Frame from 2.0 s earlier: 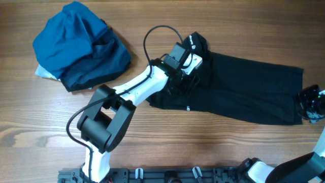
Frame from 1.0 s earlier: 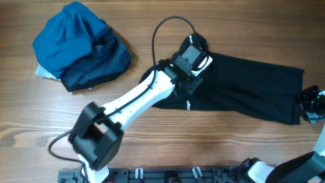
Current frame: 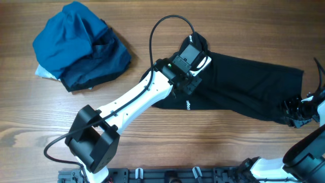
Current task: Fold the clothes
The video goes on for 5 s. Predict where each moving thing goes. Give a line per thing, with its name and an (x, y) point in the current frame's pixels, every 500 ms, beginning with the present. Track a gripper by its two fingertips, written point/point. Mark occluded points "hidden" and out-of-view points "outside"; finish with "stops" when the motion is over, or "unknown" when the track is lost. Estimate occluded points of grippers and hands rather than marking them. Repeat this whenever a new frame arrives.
robot's left gripper: (191, 77)/(191, 77) (191, 77)/(191, 77) (191, 77)/(191, 77) (190, 77)/(190, 77) (190, 77)/(191, 78) (188, 75)/(193, 79) (193, 74)/(204, 84) (193, 72)/(193, 72) (195, 83)/(195, 83) (192, 83)/(201, 93) (168, 75)/(182, 84)
robot's right gripper: (277, 107)/(282, 117) (280, 113)/(280, 113) (283, 89)/(287, 97) (281, 101)/(285, 112) (280, 105)/(280, 106) (290, 96)/(290, 96) (291, 97)/(291, 97) (290, 97)/(290, 97) (308, 101)/(308, 102) (299, 109)/(302, 115) (277, 112)/(284, 126)

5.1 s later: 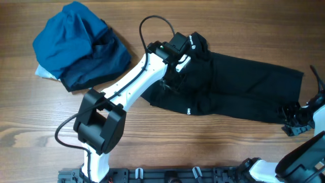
black T-shirt: (222, 86) (223, 86) (224, 88) (225, 89) (225, 90) (225, 90) (225, 90) (223, 83) (222, 74) (221, 65) (215, 69)
robot's left gripper: (166, 79)/(181, 87) (169, 79)/(185, 89) (183, 75)/(198, 86) (204, 93)/(210, 99) (194, 91)/(202, 98) (186, 78)/(200, 88) (182, 75)/(194, 84) (188, 92)/(191, 93) (176, 58)/(176, 58) (159, 24)/(159, 24) (128, 24)/(128, 24)
robot's right gripper: (277, 114)/(283, 127) (281, 121)/(281, 121) (314, 108)/(314, 108) (318, 122)/(318, 122) (308, 125)/(308, 126) (307, 123)/(307, 124) (304, 120)/(305, 121) (304, 119)/(304, 121) (300, 113)/(300, 113) (319, 74)/(319, 74) outside

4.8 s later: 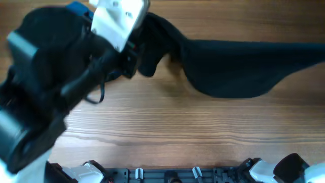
black T-shirt: (223, 58) (203, 85) (203, 72) (239, 37) (223, 23) (223, 46) (213, 85) (224, 69) (224, 14) (207, 38) (201, 52)
robot's left gripper: (142, 15)/(142, 15) (110, 19)/(111, 19) (111, 10)/(111, 10) outside (156, 14)/(156, 14) (160, 46)/(160, 46) (131, 56)/(131, 56) outside outside (144, 66)/(144, 66) (144, 93)/(144, 93)
robot's right gripper: outside outside outside outside outside (311, 57)/(311, 57) (324, 77)/(324, 77) outside outside (256, 74)/(258, 75) (256, 80)/(264, 86)

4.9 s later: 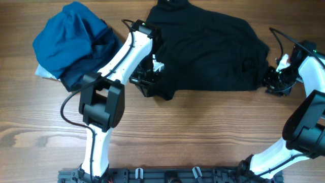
black T-shirt: (201, 52) (199, 54) (198, 55) (197, 56) (197, 56) (197, 56) (197, 56) (197, 56) (197, 56) (191, 64) (188, 70)
robot's left gripper: (147, 95)/(147, 95) (133, 87)/(133, 87) (124, 85)/(125, 85) (124, 85)/(124, 85) (123, 84)/(125, 85) (138, 82)/(141, 82) (164, 99)/(164, 99) (155, 61)/(173, 69) (158, 83)/(158, 83) (150, 105)/(150, 106) (147, 119)/(147, 119)
robot's right gripper: (258, 86)/(266, 91) (243, 85)/(252, 92) (244, 88)/(245, 89) (271, 109)/(272, 110) (241, 92)/(247, 96) (249, 98)/(249, 99) (265, 101)/(267, 102) (257, 84)/(266, 90) (261, 88)/(268, 93) (260, 87)/(268, 93) (252, 75)/(256, 78)

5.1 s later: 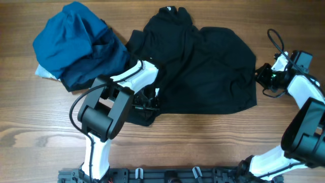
robot's left gripper: (148, 118)/(148, 118) (153, 88)/(161, 89) (149, 77)/(159, 79) (147, 80)/(157, 81) (147, 80)/(156, 82) (147, 80)/(157, 82) (146, 81)/(157, 83) (147, 82)/(157, 84) (154, 65)/(171, 70) (151, 73)/(168, 77) (150, 72)/(168, 77)
robot's right gripper: (252, 74)/(254, 76) (256, 77)/(256, 77) (248, 83)/(255, 89) (246, 85)/(247, 85) (276, 88)/(277, 90) (244, 90)/(249, 93) (269, 94)/(269, 94) (274, 63)/(281, 68) (257, 48)/(268, 55) (252, 56)/(252, 56) (240, 55)/(250, 60)

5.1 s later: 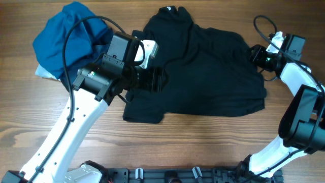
black T-shirt: (191, 71) (191, 71) (191, 71) (192, 70) (201, 66) (202, 66) (202, 66) (202, 66) (197, 70) stops
robot's left gripper: (149, 72)/(168, 76) (149, 72)/(167, 76) (148, 71)/(166, 76) (147, 71)/(166, 75) (148, 68)/(167, 73) (148, 70)/(165, 74) (148, 106)/(165, 111) (154, 111)/(164, 116) (144, 116)/(144, 117) (146, 111)/(146, 111) (148, 112)/(148, 112)
robot's right gripper: (246, 52)/(255, 57) (247, 54)/(250, 56) (255, 49)/(264, 57) (249, 54)/(249, 54) (266, 35)/(277, 44) (275, 66)/(282, 78) (280, 66)/(290, 82) (277, 69)/(289, 84) (275, 86)/(286, 99) (270, 99)/(273, 103) (259, 103)/(263, 109)

